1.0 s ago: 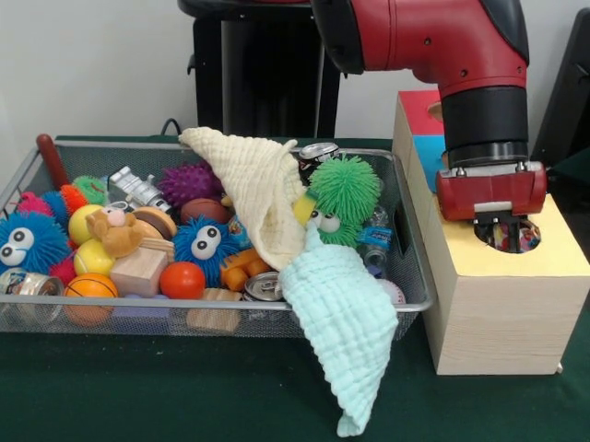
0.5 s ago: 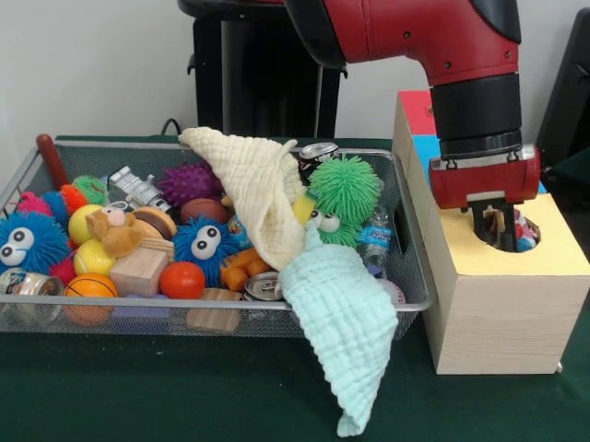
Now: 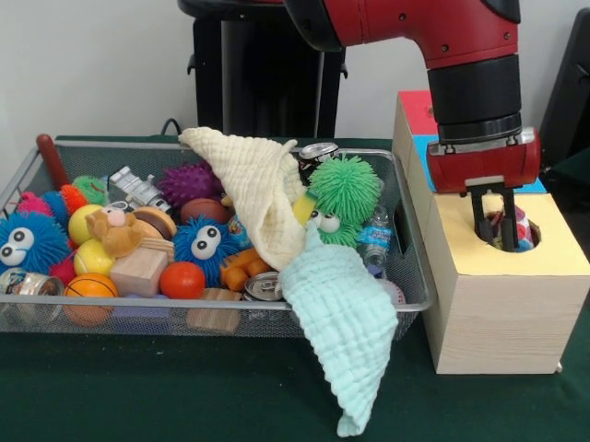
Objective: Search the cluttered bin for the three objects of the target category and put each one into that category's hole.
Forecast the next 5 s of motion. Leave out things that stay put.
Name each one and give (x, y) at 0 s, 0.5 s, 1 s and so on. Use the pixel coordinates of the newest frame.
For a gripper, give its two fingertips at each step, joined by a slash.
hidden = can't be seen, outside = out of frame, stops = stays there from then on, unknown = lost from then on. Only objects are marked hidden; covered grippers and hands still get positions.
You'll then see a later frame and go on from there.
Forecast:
gripper: (498, 251)/(491, 252) (498, 248)/(491, 248) (493, 233)/(486, 234) (446, 225)/(416, 227) (443, 222)/(401, 224) (445, 222)/(404, 224) (444, 222)/(402, 225) (449, 224)/(406, 228) (488, 217)/(443, 225) (535, 207)/(489, 218) (524, 209)/(524, 209)

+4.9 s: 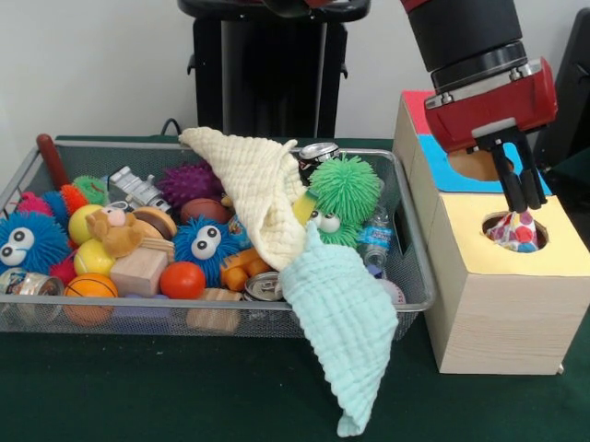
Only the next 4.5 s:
crumpled polka-dot paper: (515, 232) (515, 233) (515, 236) (514, 242) hidden hidden (508, 254) hidden (508, 245) (508, 245)
gripper: (523, 209)/(523, 209) (528, 211)/(528, 211) (530, 234)/(530, 234) (513, 242)/(513, 242) (512, 259)/(512, 259) (518, 270)/(518, 270) (516, 270)/(516, 270) (499, 255)/(499, 255) (492, 223)/(492, 223) (470, 185)/(470, 185)

